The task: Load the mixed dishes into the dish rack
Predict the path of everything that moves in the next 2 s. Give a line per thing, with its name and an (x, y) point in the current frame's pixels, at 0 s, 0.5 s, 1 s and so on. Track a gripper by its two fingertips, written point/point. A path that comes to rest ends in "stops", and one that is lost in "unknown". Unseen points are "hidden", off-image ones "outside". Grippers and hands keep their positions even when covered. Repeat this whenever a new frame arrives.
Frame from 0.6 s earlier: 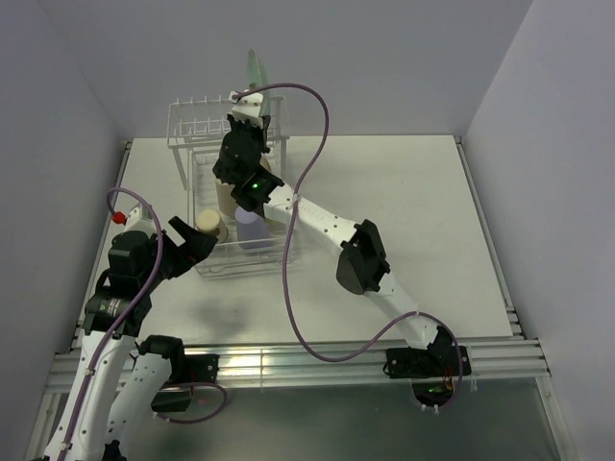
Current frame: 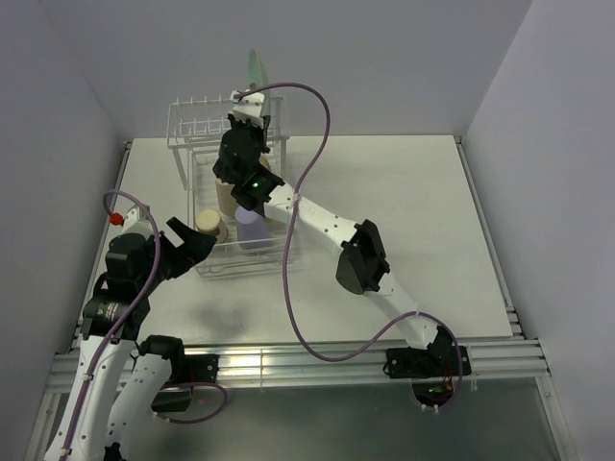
robot's right gripper: (269, 115)/(269, 115) (264, 117)/(266, 117) (257, 109)/(272, 115) (248, 106)/(279, 115) (251, 125)/(290, 127)

